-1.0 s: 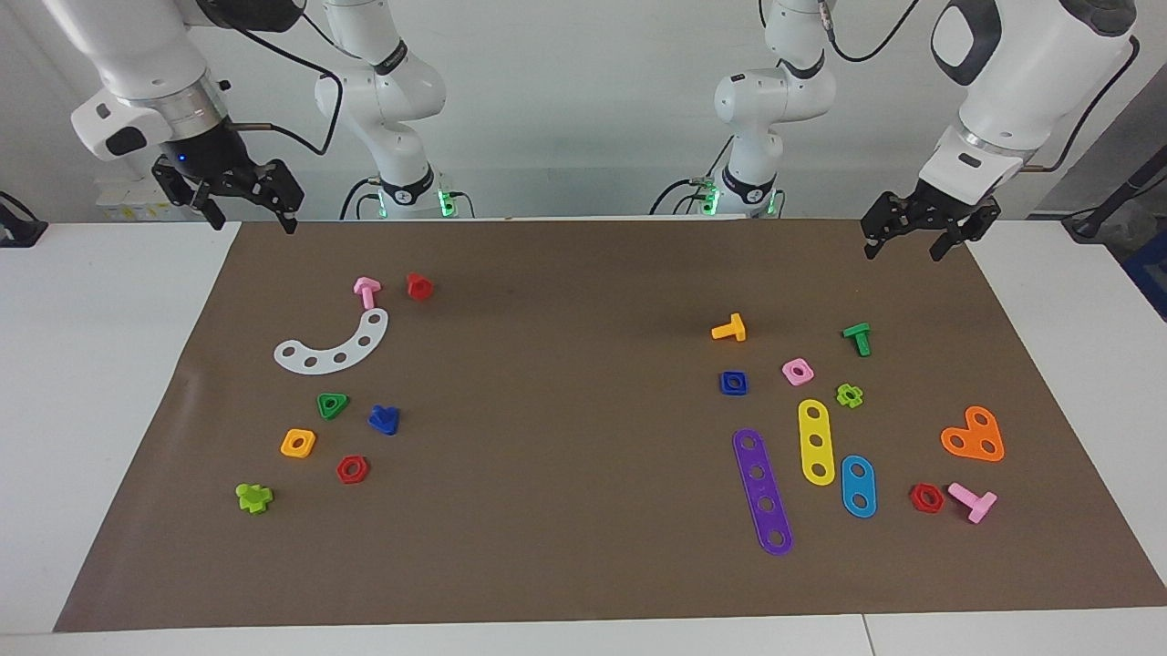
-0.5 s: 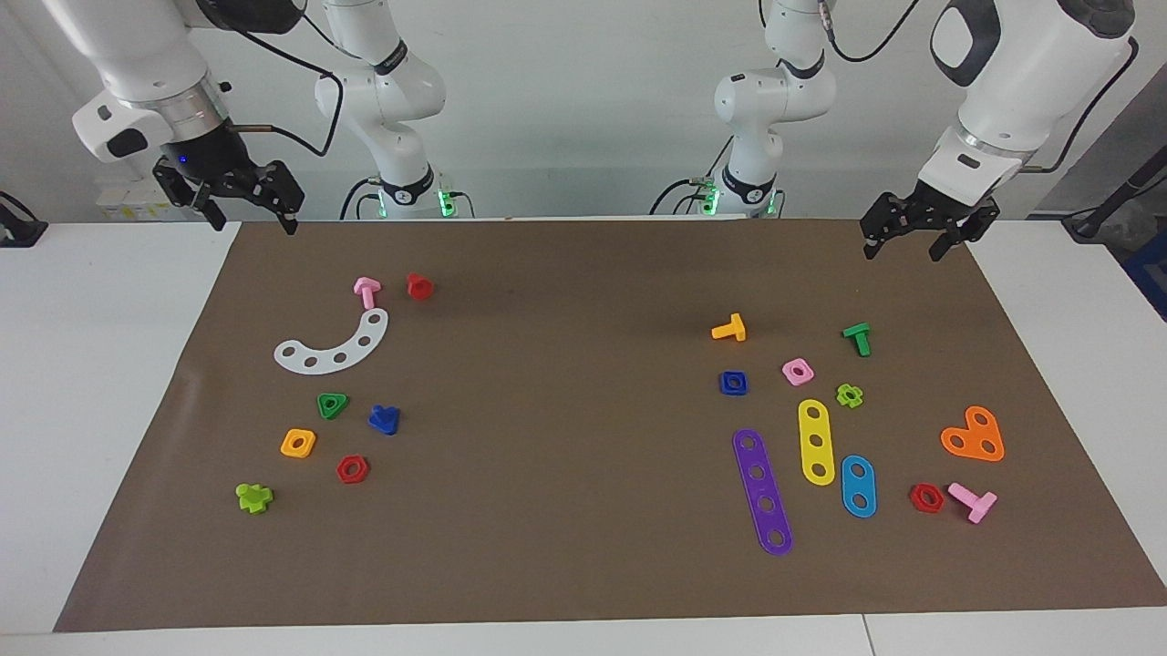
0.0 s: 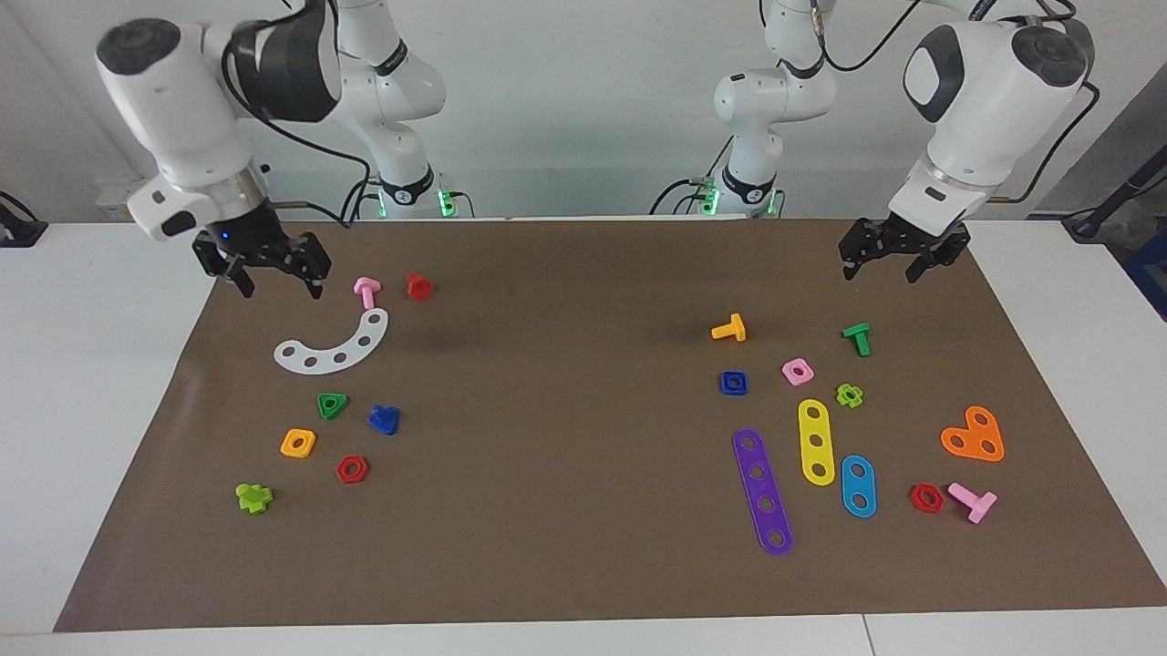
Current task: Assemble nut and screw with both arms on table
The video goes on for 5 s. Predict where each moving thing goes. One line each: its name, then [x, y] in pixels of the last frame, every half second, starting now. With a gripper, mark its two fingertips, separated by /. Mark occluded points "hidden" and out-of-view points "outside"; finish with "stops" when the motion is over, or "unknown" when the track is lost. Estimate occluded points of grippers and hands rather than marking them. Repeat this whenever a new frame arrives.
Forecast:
blue screw: [385, 419] [385, 419] [385, 419] [385, 419] [383, 421] [449, 419] [561, 412] [618, 413] [633, 415] stops
blue square nut: [733, 383] [733, 383] [733, 383] [733, 383] [733, 383] [733, 383] [733, 383] [735, 384] [734, 386] [729, 389] [681, 390]
robot's left gripper: [852, 275]/[910, 277] [780, 332]/[830, 332] [735, 363]/[781, 364] [717, 383]/[758, 385] [719, 384]/[754, 387] [719, 383]/[752, 387] [721, 384]/[749, 387] [724, 384]/[747, 388] [731, 384]/[754, 387] [731, 387]/[756, 388] [662, 388]/[686, 388]
robot's right gripper: [251, 293]/[315, 295] [345, 413]/[401, 402] [355, 423]/[398, 412] [367, 422]/[390, 416] [374, 420]/[385, 417] [405, 414]/[417, 412] [549, 404]/[560, 403] [622, 413]/[632, 412] [633, 413]/[643, 412] [606, 409]/[647, 407] [434, 373]/[496, 376]

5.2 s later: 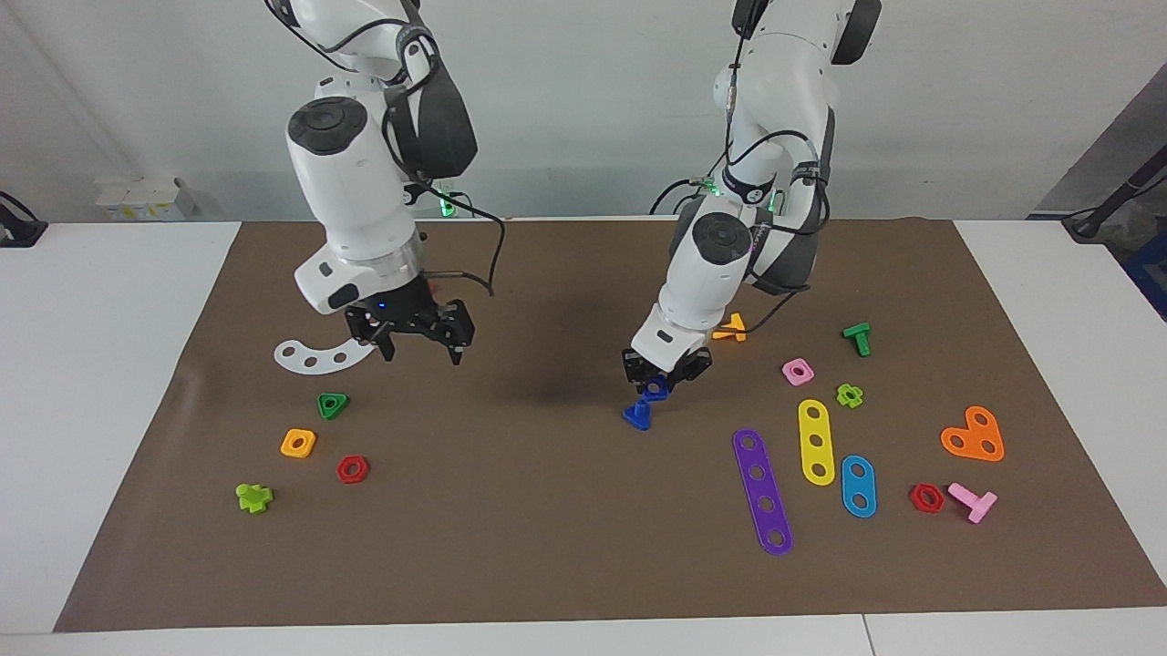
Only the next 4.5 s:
blue square nut: [655, 390] [640, 392] [642, 402] [642, 406] stops
robot's left gripper: [642, 390]/[666, 389] [628, 395]/[652, 394] [630, 402]/[655, 400] [630, 405]/[655, 404] [629, 409]/[654, 407] [630, 413]/[653, 411] [621, 416]/[665, 413] [654, 408]/[705, 402] [820, 360]/[877, 362] [871, 318]/[928, 317]
robot's right gripper: [393, 357]/[455, 361] [287, 295]/[346, 296] [223, 247]/[288, 250] [221, 224]/[287, 229] stops

